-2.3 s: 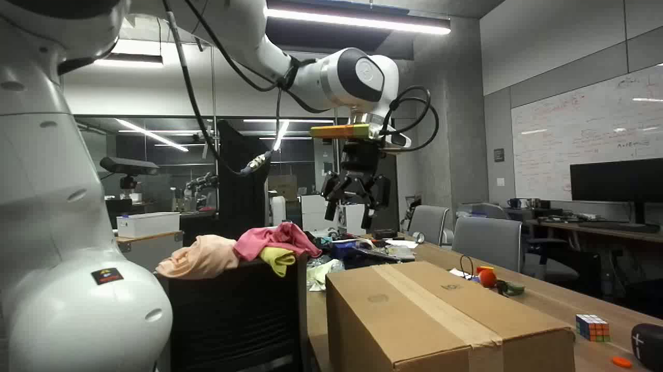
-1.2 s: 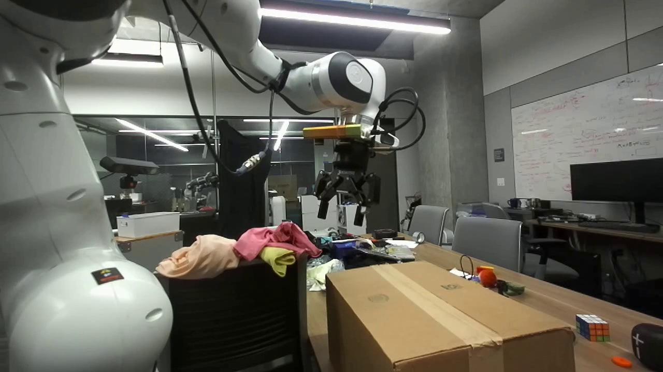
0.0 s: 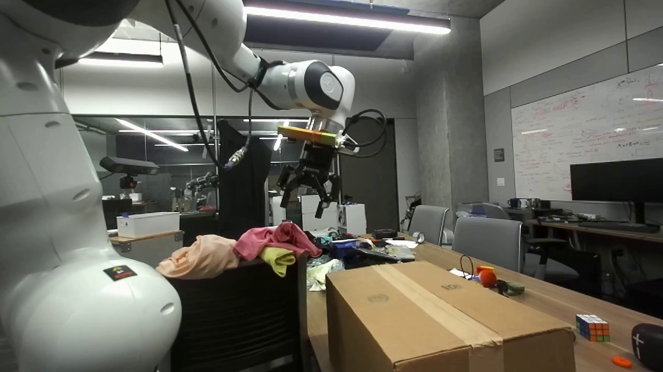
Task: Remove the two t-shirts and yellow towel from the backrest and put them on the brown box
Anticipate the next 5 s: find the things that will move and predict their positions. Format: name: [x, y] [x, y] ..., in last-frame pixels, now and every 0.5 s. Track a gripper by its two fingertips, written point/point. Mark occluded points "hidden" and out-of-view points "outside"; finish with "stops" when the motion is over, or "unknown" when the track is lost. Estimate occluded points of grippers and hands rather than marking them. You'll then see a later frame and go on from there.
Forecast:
gripper: [319, 218]/[287, 209] [299, 213]/[267, 207] [300, 212]/[275, 208] [303, 222]/[283, 218] [301, 229]/[283, 225] [297, 225]/[278, 222] [296, 229]/[277, 225] [291, 236]/[272, 232] [286, 241]/[274, 238] [280, 238]/[279, 238] [280, 223]/[279, 223]

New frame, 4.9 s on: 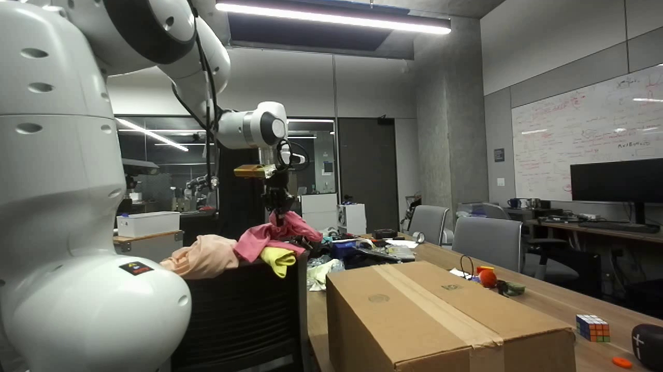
pink t-shirt: [277, 237] [278, 225] [289, 212] [319, 203] [356, 206] [393, 209] [427, 217] [438, 253] [448, 290] stops
gripper: [280, 225]/[279, 225] [283, 201]/[281, 201] [295, 177]/[294, 177] [324, 165]/[323, 165] [365, 160]/[364, 160] [392, 166]/[391, 166] [420, 170]/[419, 170] [424, 175]/[416, 173] [386, 180]/[370, 183] [343, 184]/[322, 188] [304, 194]/[276, 194]

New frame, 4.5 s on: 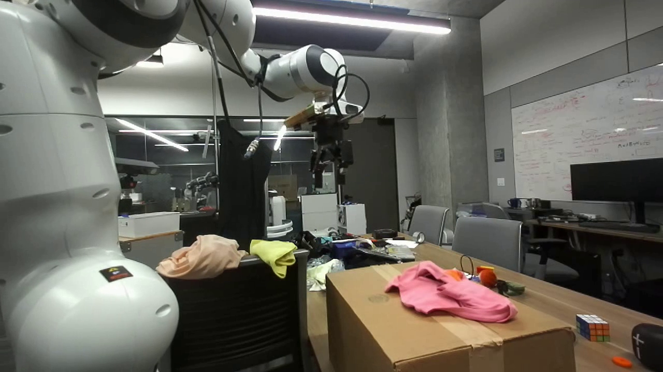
gripper: [340, 185]/[318, 189] [301, 195]/[273, 195] [267, 212]/[235, 213] [253, 219]/[222, 220] [247, 223]/[218, 222] [226, 234]/[196, 234] [216, 235]/[185, 235] [217, 235]/[186, 235] [218, 248]/[187, 249] [220, 256]/[190, 259] [217, 257]/[204, 258]

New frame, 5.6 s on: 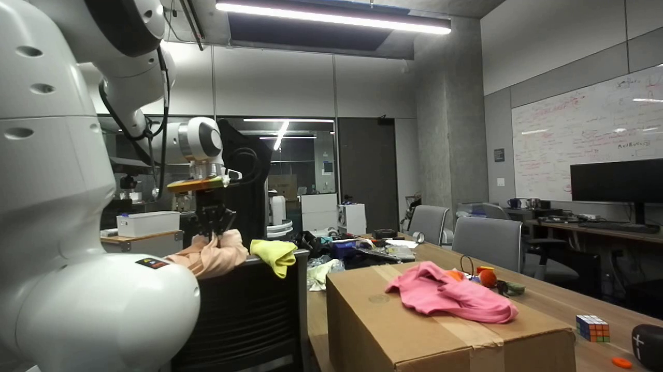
peach t-shirt: [208, 256] [215, 242] [227, 220] [236, 192] [246, 183] [289, 173] [348, 162] [400, 165] [414, 174] [438, 216] [445, 290]
gripper: [218, 248]/[215, 248] [224, 230]/[221, 230] [232, 192]/[229, 192] [238, 163]/[236, 163] [249, 152]/[246, 153] [289, 142]/[287, 142] [349, 128]/[346, 129] [395, 129]/[393, 130] [410, 130]/[409, 132] [428, 130]/[423, 133] [428, 122]/[415, 132]

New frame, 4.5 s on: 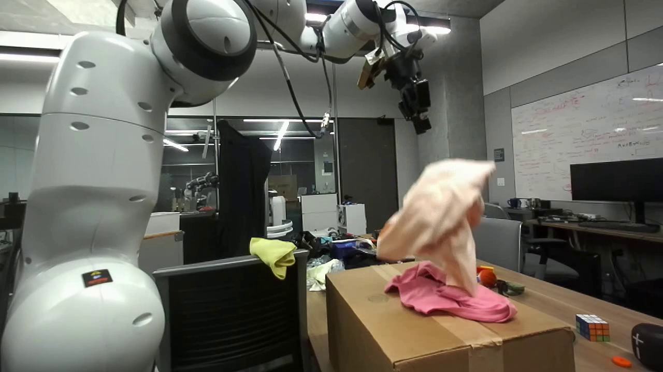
peach t-shirt: [439, 219] [445, 290] stops
gripper: [429, 129]/[424, 133] [427, 122]/[413, 132] [383, 134]/[363, 146] [336, 158]/[311, 168] [303, 187]/[276, 194] [289, 211]/[264, 214] [288, 227]/[264, 229] [280, 244]/[256, 246] [278, 248]/[255, 251] [285, 246]/[262, 251] [287, 247]/[262, 252]

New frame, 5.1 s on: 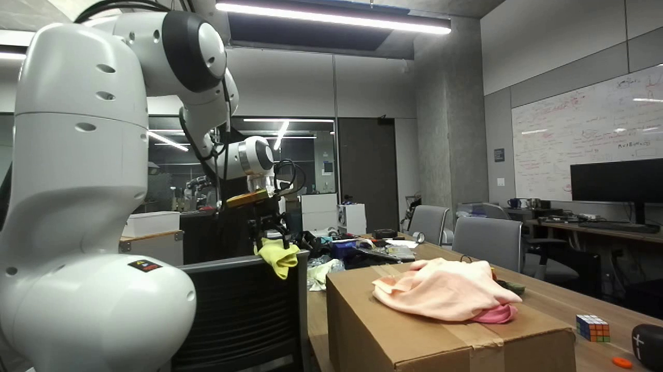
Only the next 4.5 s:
yellow towel: [278, 256] [279, 256] [284, 249] [297, 228] [332, 204] [377, 185] [400, 191] [394, 273] [384, 276] [379, 277]
gripper: [287, 248]/[263, 253] [283, 250]/[271, 253] [283, 249]/[277, 250] [298, 220]/[292, 222] [330, 197]/[324, 199] [378, 178]/[373, 179] [404, 170]/[399, 172] [406, 171]/[393, 176] [391, 188]/[370, 193] [374, 195]/[344, 201]

